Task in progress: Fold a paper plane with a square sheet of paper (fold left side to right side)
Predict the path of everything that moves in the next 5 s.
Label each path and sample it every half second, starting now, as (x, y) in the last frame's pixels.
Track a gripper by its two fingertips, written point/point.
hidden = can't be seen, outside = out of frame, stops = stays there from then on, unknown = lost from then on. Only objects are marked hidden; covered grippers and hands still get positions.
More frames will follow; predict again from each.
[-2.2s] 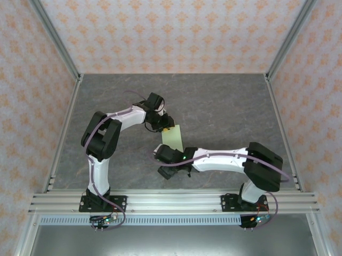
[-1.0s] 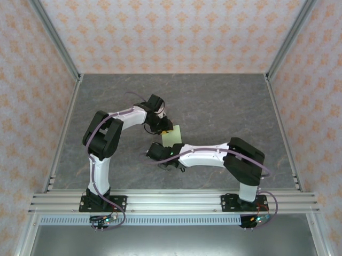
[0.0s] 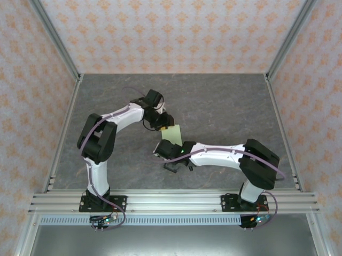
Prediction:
robot's left gripper: (167, 128)/(173, 126) (157, 116)/(166, 113) (154, 121)/(164, 117) (154, 122)/(163, 118) (154, 122)/(164, 119) (168, 126)/(176, 123) (172, 130)/(179, 128) stops
robot's right gripper: (171, 164)/(177, 152) (173, 166)/(176, 152) (170, 162)/(173, 150) (170, 158)/(172, 149) (170, 155)/(170, 155) (170, 157)/(170, 156) (172, 153)/(172, 153) (178, 148)/(179, 148) (180, 147)/(180, 147) stops

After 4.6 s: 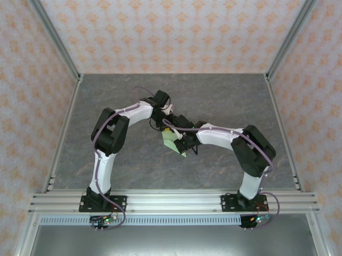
robot's right gripper: (182, 146)/(182, 146) (181, 146)/(181, 146) (181, 145)/(182, 144) (181, 143)/(181, 142) (182, 145)/(182, 145) (182, 145)/(182, 145) (177, 144)/(181, 142) (175, 152)/(182, 148) (171, 162)/(181, 150) (172, 161)/(177, 151) (175, 152)/(177, 150)

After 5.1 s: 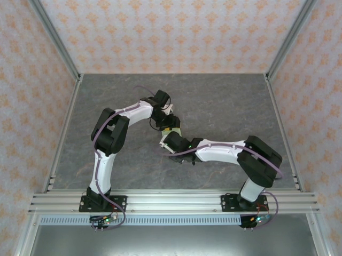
robot's right gripper: (175, 151)/(177, 149) (174, 151)/(177, 147) (178, 148)/(178, 148) (177, 149)/(178, 149) (179, 146)/(179, 146) stops

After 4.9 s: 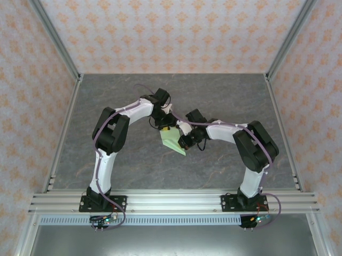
robot's left gripper: (170, 129)/(178, 128) (166, 117)/(175, 114) (167, 130)/(169, 129) (172, 138)/(174, 137) (170, 143)/(172, 142) stops
robot's right gripper: (180, 145)/(180, 145) (179, 145)/(179, 144) (179, 145)/(179, 145) (178, 145)/(179, 145) (178, 145)/(179, 145) (176, 145)/(180, 143) (177, 146)/(181, 146) (175, 151)/(178, 151) (176, 152)/(179, 152) (176, 153)/(180, 153) (179, 152)/(180, 153)

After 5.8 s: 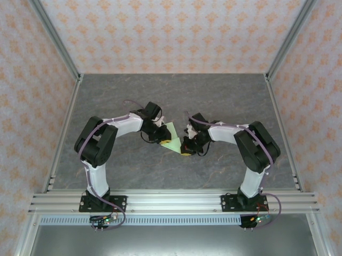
robot's left gripper: (169, 142)/(171, 141) (177, 145)/(179, 144) (177, 148)/(178, 148) (174, 148)/(176, 148) (171, 147)/(173, 147) (171, 148)/(173, 147) (171, 147)/(172, 147) (159, 143)/(161, 143) (159, 137)/(161, 137) (168, 146)/(170, 145) (167, 147)/(169, 146)

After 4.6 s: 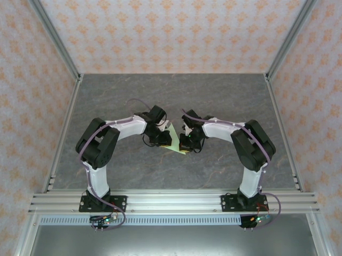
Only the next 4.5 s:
robot's left gripper: (168, 145)/(170, 145) (167, 147)/(169, 146) (167, 147)/(169, 146) (167, 147)/(168, 146) (167, 146)/(168, 146) (164, 136)/(169, 135) (157, 134)/(164, 130) (160, 134)/(167, 129) (161, 132)/(168, 126) (161, 131)/(168, 126)
robot's right gripper: (182, 151)/(182, 151) (176, 149)/(176, 149) (175, 150)/(175, 150) (181, 152)/(181, 152) (190, 155)/(190, 155) (189, 141)/(195, 141) (181, 141)/(191, 138) (172, 152)/(181, 146) (172, 150)/(180, 144) (175, 148)/(179, 145)

